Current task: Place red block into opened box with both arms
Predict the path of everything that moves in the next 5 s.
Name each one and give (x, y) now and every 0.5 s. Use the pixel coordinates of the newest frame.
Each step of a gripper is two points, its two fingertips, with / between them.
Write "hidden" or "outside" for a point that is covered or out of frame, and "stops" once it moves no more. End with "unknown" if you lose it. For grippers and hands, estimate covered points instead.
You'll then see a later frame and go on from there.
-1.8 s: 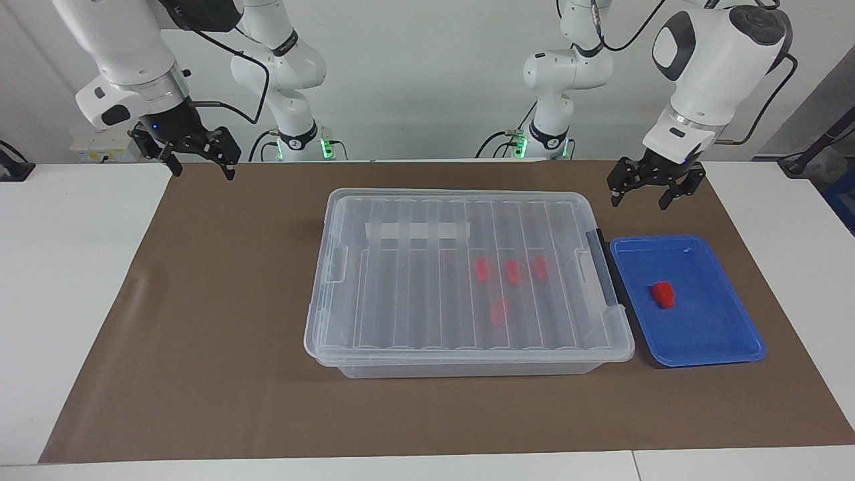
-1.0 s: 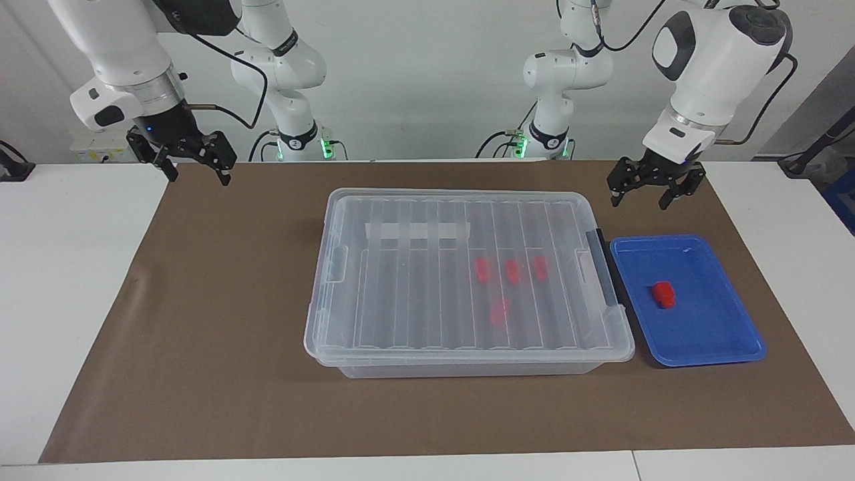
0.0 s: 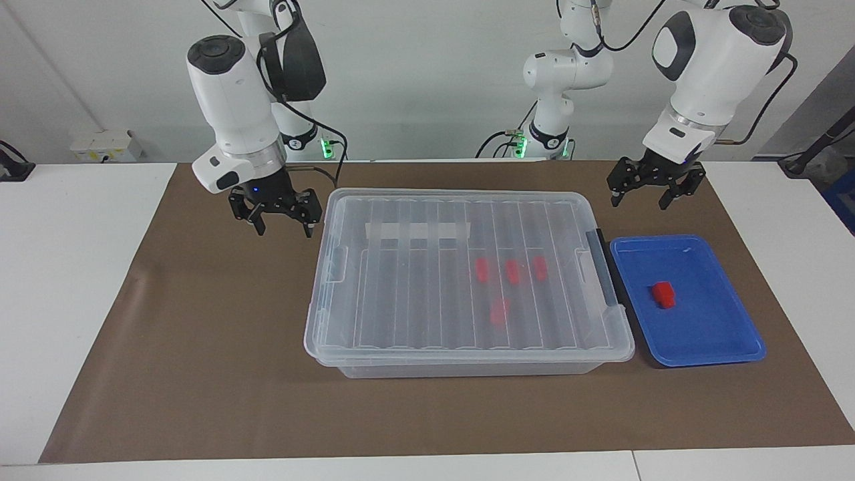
clear plastic box lid: (466, 274) (466, 274) (466, 274) (466, 274) (462, 274) (439, 274) (397, 274) (359, 274) (342, 274) stops
robot's left gripper: (618, 203)/(662, 206) (618, 203)/(662, 206) (618, 203)/(662, 206) (618, 203)/(662, 206) (618, 203)/(662, 206) (618, 203)/(662, 206) (618, 203)/(662, 206) (618, 203)/(662, 206) (616, 203)/(661, 205) (623, 203)/(667, 205) (646, 205)/(692, 205)
robot's right gripper: (264, 232)/(308, 235) (278, 246)/(321, 247) (289, 255)/(330, 256) (290, 255)/(331, 256) (284, 257)/(325, 258) (259, 263)/(301, 261) (222, 268)/(265, 263) (180, 270)/(225, 261) (168, 269)/(212, 259) (170, 256)/(215, 248) (198, 222)/(244, 223)

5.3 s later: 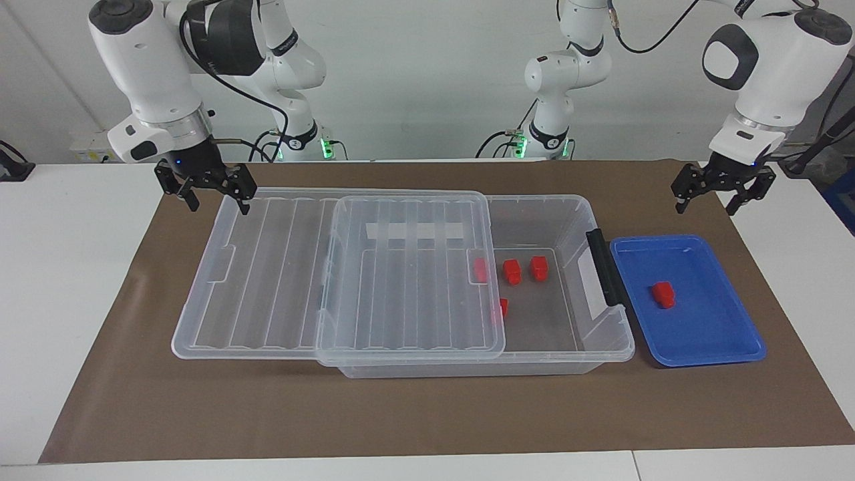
red block: (663, 294) (663, 294) (663, 294) (663, 294) (663, 294) (664, 294) (671, 292) (685, 277) (650, 265) (595, 269) (560, 282)
robot's left gripper: (683, 210)/(729, 211) (669, 253)/(709, 249) (659, 273)/(696, 269) (661, 288)/(695, 282) (653, 295)/(687, 290) (654, 295)/(676, 293) (658, 294)/(671, 293) (684, 270)/(698, 269) (635, 264)/(648, 259) (578, 270)/(589, 263) (550, 282)/(561, 275)
robot's right gripper: (197, 208)/(244, 211) (182, 178)/(231, 183) (184, 177)/(233, 182) (188, 177)/(236, 181) (191, 176)/(239, 180) (219, 175)/(268, 176) (208, 175)/(256, 177) stops

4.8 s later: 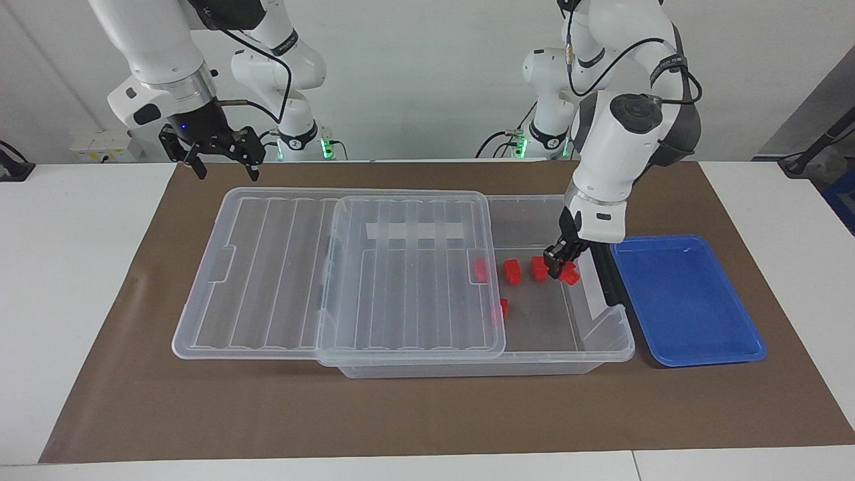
red block: (568, 273) (549, 295) (542, 314) stops
robot's left gripper: (555, 276)/(565, 268) (539, 300)/(550, 293) (532, 317)/(542, 311) (533, 322)/(544, 316) (533, 323)/(543, 317) (529, 325)/(548, 314) (530, 323)/(551, 311) (536, 320)/(558, 306) (552, 290)/(574, 275) (581, 250)/(606, 235) (642, 219)/(684, 210)
robot's right gripper: (205, 175)/(254, 177) (205, 175)/(254, 177) (206, 175)/(254, 177) (206, 175)/(255, 177) (206, 175)/(255, 177) (208, 176)/(255, 177) (207, 197)/(224, 199) (195, 230)/(195, 230) (180, 259)/(180, 260) (181, 276)/(181, 277) (190, 279)/(190, 279)

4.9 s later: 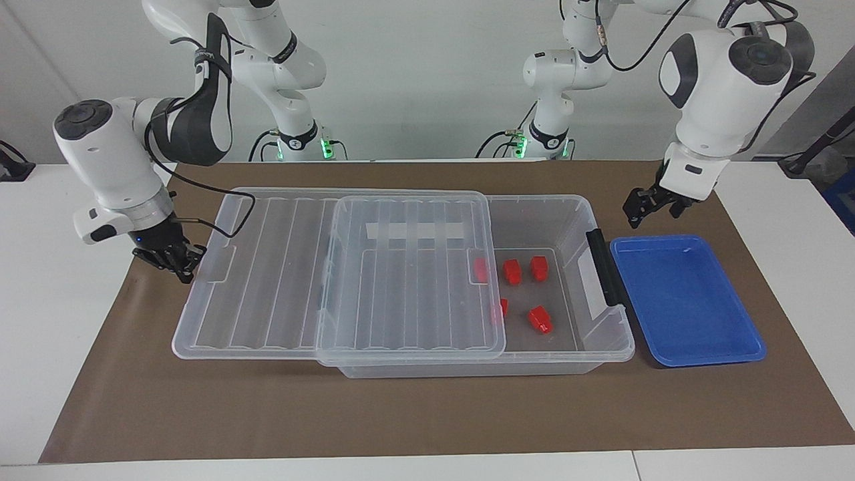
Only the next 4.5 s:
clear plastic box lid: (343, 274) (377, 274) (411, 274) (446, 274) (458, 274) stops
robot's left gripper: (636, 224)/(674, 214) (655, 211)/(700, 206) (679, 193)/(729, 195) (684, 172)/(734, 175) stops
robot's right gripper: (188, 279)/(188, 279) (213, 281)/(213, 281) (264, 278)/(264, 278) (297, 273)/(297, 272) (307, 270)/(308, 270) (309, 270)/(310, 270) (311, 269)/(312, 269) (309, 266)/(310, 266) (266, 246)/(271, 246) (200, 208)/(239, 212)

